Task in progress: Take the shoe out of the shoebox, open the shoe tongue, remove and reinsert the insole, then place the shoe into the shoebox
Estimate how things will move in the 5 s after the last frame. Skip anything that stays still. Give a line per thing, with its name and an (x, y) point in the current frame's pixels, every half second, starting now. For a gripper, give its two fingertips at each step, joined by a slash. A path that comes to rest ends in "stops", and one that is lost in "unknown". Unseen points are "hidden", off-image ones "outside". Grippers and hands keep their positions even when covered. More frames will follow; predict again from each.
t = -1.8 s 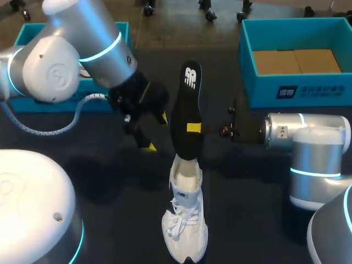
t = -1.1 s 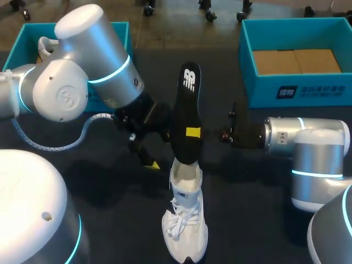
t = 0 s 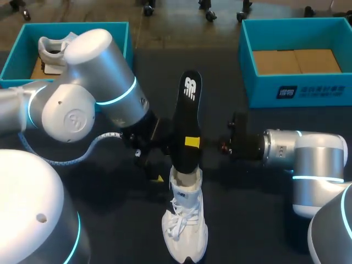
black insole: (188, 123) (188, 124) (188, 123) (195, 125) (198, 132) (194, 132) (190, 124) (183, 126) (184, 136) (185, 142) (185, 149)
robot's right gripper: (185, 142)/(185, 141) (185, 143)/(185, 142) (185, 142)/(185, 142) (194, 143)/(194, 143) (196, 153)/(196, 152) (191, 155)/(190, 154) (187, 144)/(187, 144) (181, 145)/(181, 145) (183, 155)/(183, 155) (183, 161)/(184, 160) (184, 169)/(184, 169)

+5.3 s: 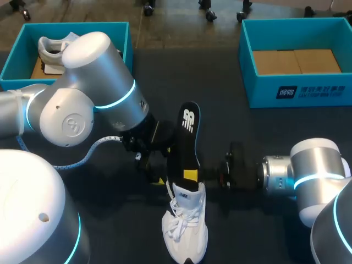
black insole: (185, 155) (184, 154) (183, 154) (182, 154) (183, 153) (184, 158) (186, 168) (187, 170) (188, 172) (188, 175) (188, 180)
robot's right gripper: (183, 175)/(184, 175) (183, 178)/(183, 178) (183, 178)/(183, 175) (181, 172)/(181, 169) (179, 165)/(179, 163) (181, 159)/(181, 158) (182, 176)/(182, 175) (180, 178)/(181, 174) (180, 165)/(180, 162) (182, 168)/(183, 167) (179, 178)/(179, 178)

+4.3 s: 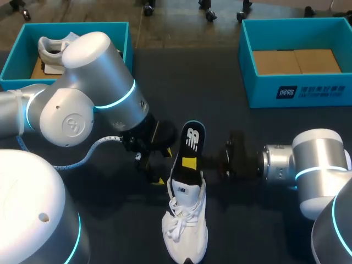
black insole: (188, 173) (188, 178) (187, 182) (187, 188) (187, 195) (187, 197) (188, 195) (189, 196) (189, 199) stops
robot's right gripper: (182, 162)/(182, 161) (181, 178)/(181, 178) (176, 176)/(177, 171) (178, 164)/(178, 163) (181, 174)/(181, 173) (176, 175)/(178, 172) (179, 165)/(180, 162) (186, 162)/(186, 162) (185, 170)/(185, 170) (180, 169)/(183, 168) (183, 165)/(184, 164)

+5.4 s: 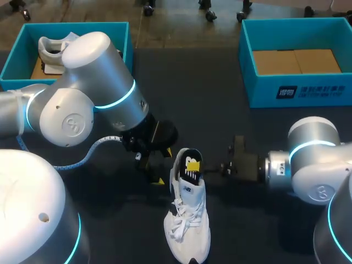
robot's left gripper: (168, 158)/(162, 183) (168, 158)/(162, 183) (168, 158)/(162, 183) (168, 158)/(162, 183) (168, 158)/(162, 183) (166, 156)/(161, 180) (158, 148)/(154, 172) (143, 139)/(140, 163) (135, 123)/(128, 146) (129, 105)/(118, 126) (129, 104)/(117, 123)
robot's right gripper: (187, 168)/(187, 168) (184, 173)/(184, 173) (181, 170)/(184, 169) (185, 162)/(186, 162) (187, 170)/(188, 170) (186, 168)/(189, 167) (195, 158)/(197, 158) (215, 147)/(216, 149) (224, 137)/(227, 140) (226, 137)/(226, 137) (225, 128)/(225, 128)

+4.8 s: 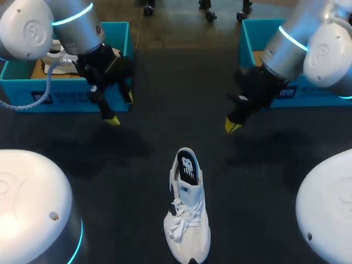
robot's left gripper: (128, 104)/(117, 123) (129, 104)/(117, 123) (114, 83)/(95, 101) (110, 77)/(89, 93) stops
robot's right gripper: (228, 131)/(228, 131) (226, 128)/(226, 128) (207, 136)/(207, 136) (195, 141)/(195, 141) (195, 161)/(195, 161) (190, 163)/(190, 163) (189, 166)/(189, 166) (194, 169)/(194, 169) (193, 174)/(193, 174) (191, 170)/(191, 170) (199, 167)/(199, 167)

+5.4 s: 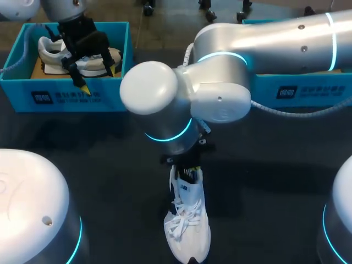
black insole: (188, 203) (188, 203) (188, 203) (188, 204) (188, 204) (188, 204) (188, 204) (181, 202) (176, 200) stops
white sneaker: (187, 206) (187, 206) (187, 206) (187, 206) (187, 206) (187, 206) (187, 206) (180, 203) (175, 200) stops
robot's right gripper: (196, 168)/(196, 168) (196, 170)/(196, 170) (191, 169)/(191, 169) (189, 176)/(189, 176) (187, 183)/(187, 183) (190, 181)/(190, 181) (190, 165)/(190, 165) (190, 160)/(190, 160) (191, 166)/(191, 166) (187, 177)/(187, 177) (186, 175)/(186, 175)

